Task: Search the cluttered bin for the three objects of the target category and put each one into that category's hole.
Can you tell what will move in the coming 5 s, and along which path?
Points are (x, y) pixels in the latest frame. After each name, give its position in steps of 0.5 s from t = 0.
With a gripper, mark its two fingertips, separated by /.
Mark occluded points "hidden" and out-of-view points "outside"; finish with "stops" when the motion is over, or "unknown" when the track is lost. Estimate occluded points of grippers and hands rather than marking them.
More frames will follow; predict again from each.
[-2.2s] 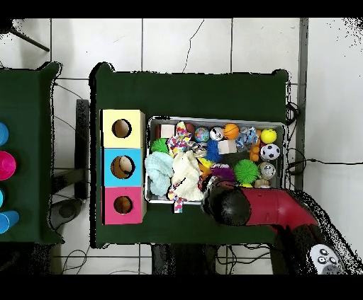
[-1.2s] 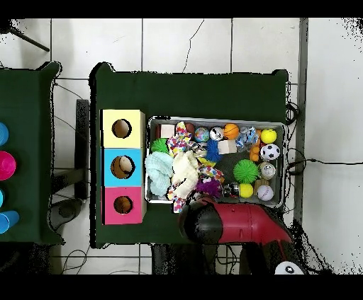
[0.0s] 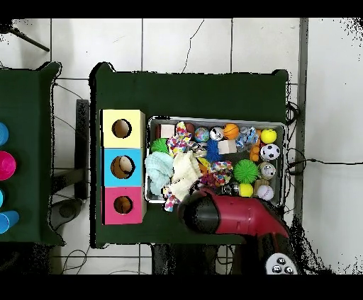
purple spiky ball: (211, 182) (234, 167) (231, 168) (227, 169) (228, 171) (230, 175) stops
colourful spotted cloth: (218, 172) (227, 165) stops
gripper: (211, 188)/(212, 189) (242, 167)/(244, 168) (236, 169)/(238, 170) (225, 169)/(226, 170) (232, 166)/(234, 167) (236, 158)/(245, 163) (235, 154)/(244, 159) (234, 154)/(242, 158) (239, 155)/(240, 155) (241, 151)/(242, 151) (243, 148)/(244, 148)

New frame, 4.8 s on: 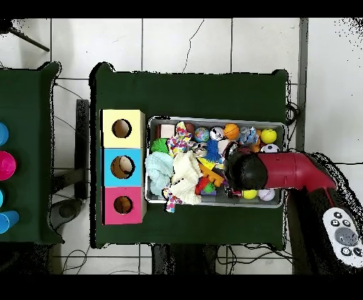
purple spiky ball: (230, 175) (229, 174) (224, 172) (223, 173) (227, 169) (231, 168) stops
gripper: (242, 148)/(243, 149) (241, 151)/(242, 151) (221, 171)/(222, 171) (212, 181)/(213, 182) (225, 178)/(226, 178) (244, 171)/(245, 171) (249, 169)/(250, 170) (244, 168)/(245, 169) (243, 171)/(245, 172) stops

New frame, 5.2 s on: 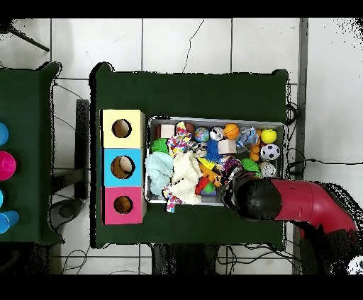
gripper: (240, 173)/(241, 174) (227, 175)/(228, 176) (222, 165)/(223, 166) (227, 157)/(228, 157) (225, 153)/(235, 157) (226, 153)/(235, 157) (225, 153)/(235, 157) (224, 155)/(234, 158) (224, 156)/(228, 157) (221, 157)/(221, 157) (223, 149)/(223, 149)

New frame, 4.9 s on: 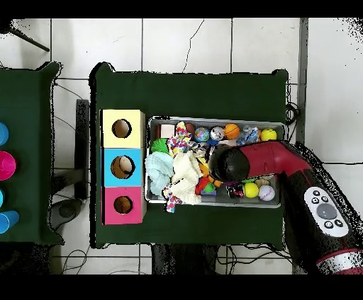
gripper: (221, 150)/(222, 150) (228, 152)/(229, 152) (230, 162)/(231, 162) (214, 182)/(215, 182) (196, 205)/(196, 205) (181, 223)/(181, 223) (165, 236)/(166, 236) (151, 243)/(152, 244) (142, 243)/(142, 243) (128, 252)/(128, 253) (126, 257)/(126, 258)

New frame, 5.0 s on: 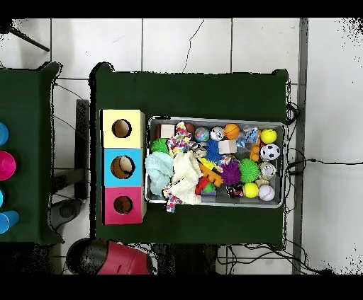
gripper: (128, 259)/(128, 259) (143, 258)/(143, 259) (149, 248)/(149, 249) (141, 237)/(141, 238) (137, 221)/(137, 222) (136, 213)/(136, 214) (131, 217)/(131, 218) (126, 216)/(126, 216) (130, 210)/(130, 211) (134, 205)/(135, 211) (135, 203)/(136, 215)

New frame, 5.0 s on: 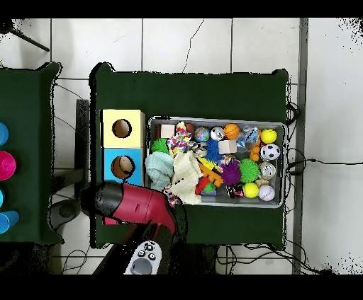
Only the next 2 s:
gripper: (135, 203)/(136, 215) (138, 201)/(139, 213) (145, 197)/(145, 209) (160, 194)/(161, 206) (177, 196)/(179, 208)

